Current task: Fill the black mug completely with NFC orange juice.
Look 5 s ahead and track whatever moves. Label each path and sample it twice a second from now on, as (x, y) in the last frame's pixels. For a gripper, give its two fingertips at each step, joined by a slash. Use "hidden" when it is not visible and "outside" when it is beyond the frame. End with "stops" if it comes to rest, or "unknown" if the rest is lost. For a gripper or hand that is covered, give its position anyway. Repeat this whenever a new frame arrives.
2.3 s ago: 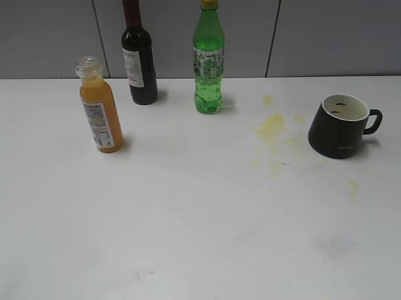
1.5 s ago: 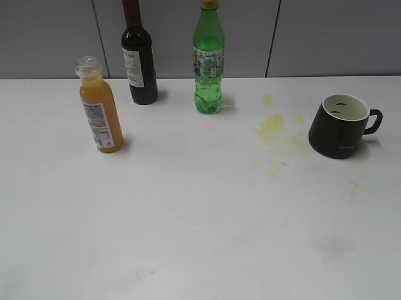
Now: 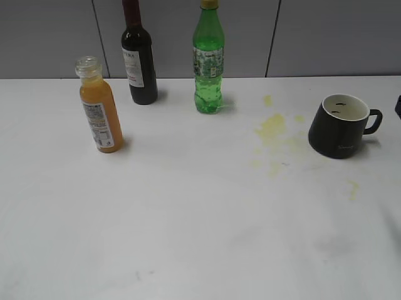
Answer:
black mug: (343, 126) (343, 126) (343, 126) (343, 126) (343, 126) (343, 126) (343, 126) (342, 126) (342, 126) (320, 121) (275, 111)
robot's right gripper: outside outside outside outside (390, 139)/outside (388, 128)/outside (380, 132)/outside (375, 125)/outside (375, 121)/(378, 120) (366, 112)/(368, 112) (307, 96)/(309, 95)

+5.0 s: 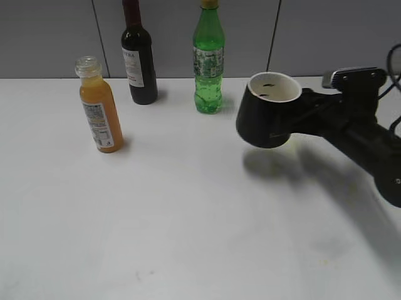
black mug: (272, 110) (212, 140) (203, 159) stops
robot's right gripper: (300, 97)/(302, 97) (244, 118)/(246, 118) (236, 135)/(238, 135) (234, 143)/(245, 141) (240, 161)/(268, 156) (270, 157)/(308, 150) (264, 156)/(303, 143) (291, 197)/(328, 179) outside outside outside

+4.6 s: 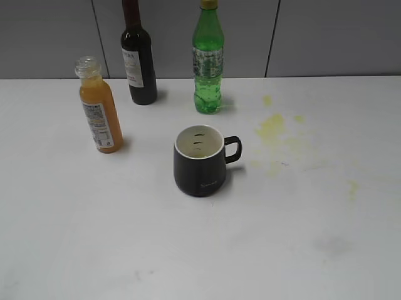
robot's left gripper: outside outside outside outside outside outside outside outside outside/(11, 82) (55, 120)/(92, 131) (81, 117)/(115, 127)

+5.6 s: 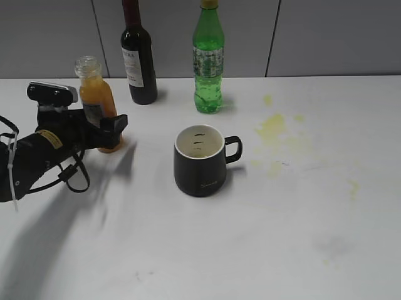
clear orange juice bottle: (100, 106) (100, 106) (109, 102) (129, 96) (144, 95) (151, 105) (147, 102) (147, 94) (149, 89) (151, 85) (152, 83)
robot's left gripper: (95, 108)/(126, 118) (107, 109)/(128, 117) (116, 110)/(136, 119) (140, 101)/(159, 112) (153, 99)/(170, 114) (160, 98)/(171, 120) (157, 84)/(166, 108) (157, 70)/(165, 95) (156, 60)/(162, 85) (155, 56)/(161, 81) (153, 53)/(158, 77)

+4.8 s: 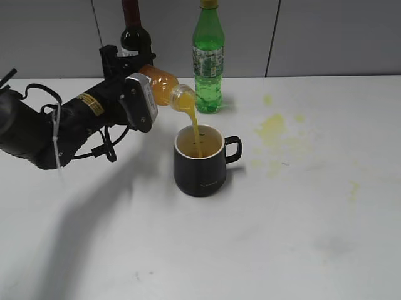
clear orange juice bottle: (152, 83) (153, 83) (155, 82) (155, 82) (156, 82) (156, 81) (156, 80) (156, 79) (156, 78) (157, 80) (130, 70)
robot's left gripper: (153, 54)/(159, 78) (153, 50)/(158, 75) (153, 49)/(157, 72) (154, 49)/(156, 72) (156, 48)/(156, 70) (158, 47)/(156, 68) (161, 43)/(157, 62) (165, 46)/(160, 63) (166, 43)/(160, 60) (161, 45)/(166, 69) (127, 64)/(150, 77)

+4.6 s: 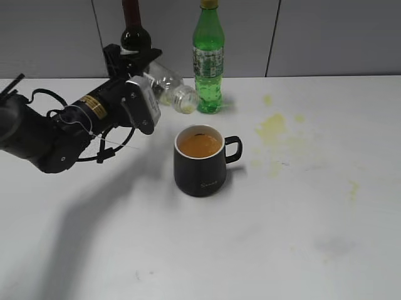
clear orange juice bottle: (157, 81) (123, 68) (103, 77) (82, 86) (77, 88) stops
robot's left gripper: (160, 54)/(167, 78) (120, 68)/(144, 77) (87, 84)/(110, 87) (79, 91)/(102, 96) (78, 92)/(105, 97) (77, 94)/(106, 99) (69, 98)/(100, 104) (51, 106)/(85, 113) (20, 97)/(56, 104) outside outside

